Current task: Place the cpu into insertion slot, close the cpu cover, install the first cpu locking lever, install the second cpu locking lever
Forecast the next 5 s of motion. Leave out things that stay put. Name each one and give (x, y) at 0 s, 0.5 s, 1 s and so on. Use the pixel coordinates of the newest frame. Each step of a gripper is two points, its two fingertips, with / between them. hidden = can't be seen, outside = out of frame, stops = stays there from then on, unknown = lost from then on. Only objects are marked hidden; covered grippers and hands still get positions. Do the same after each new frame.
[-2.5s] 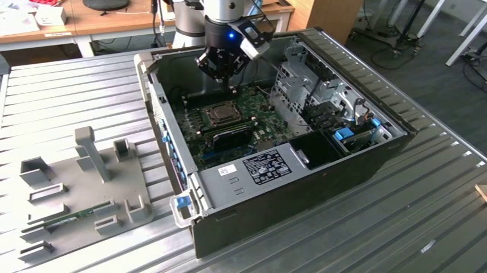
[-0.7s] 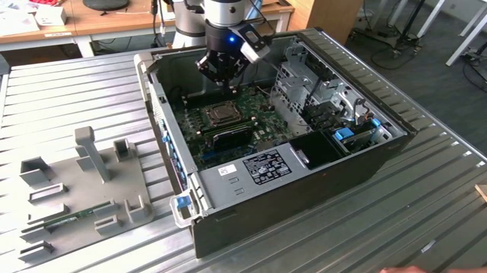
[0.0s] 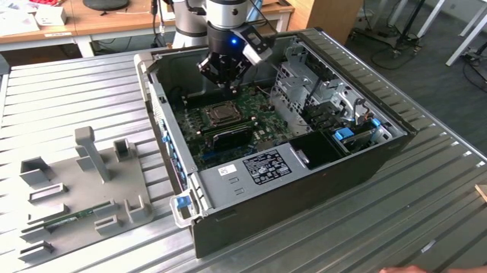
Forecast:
gripper: (227, 92)/(226, 93) (228, 94)/(228, 94) (228, 95)/(228, 95) (228, 95)/(228, 95) (229, 96)/(228, 96) (229, 97)/(229, 98) (230, 99)/(230, 99) (230, 100)/(230, 100) (230, 102)/(230, 102) stops

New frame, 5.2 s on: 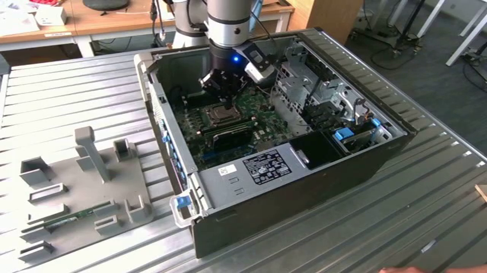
metal cpu locking lever: (232, 112) (232, 113) (232, 113) (231, 113) (230, 114) (229, 116) (228, 117) stops
gripper: (228, 106)/(228, 106) (228, 107)/(228, 107) (228, 107)/(228, 107) (228, 108)/(227, 108) (226, 110)/(226, 110) (223, 112)/(223, 112) (222, 114)/(222, 114) (220, 116)/(220, 116) (218, 118)/(218, 118) stops

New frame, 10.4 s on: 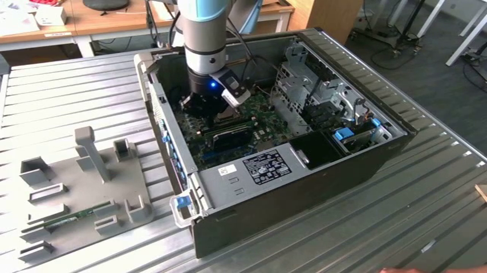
gripper: (212, 123)/(211, 123) (211, 122)/(211, 122) (211, 120)/(211, 120) (211, 119)/(211, 119) (212, 119)/(212, 119) (216, 118)/(216, 118) (221, 116)/(221, 117) (226, 115)/(226, 115) (227, 115)/(227, 115) (226, 113)/(226, 113) (224, 110)/(224, 110)

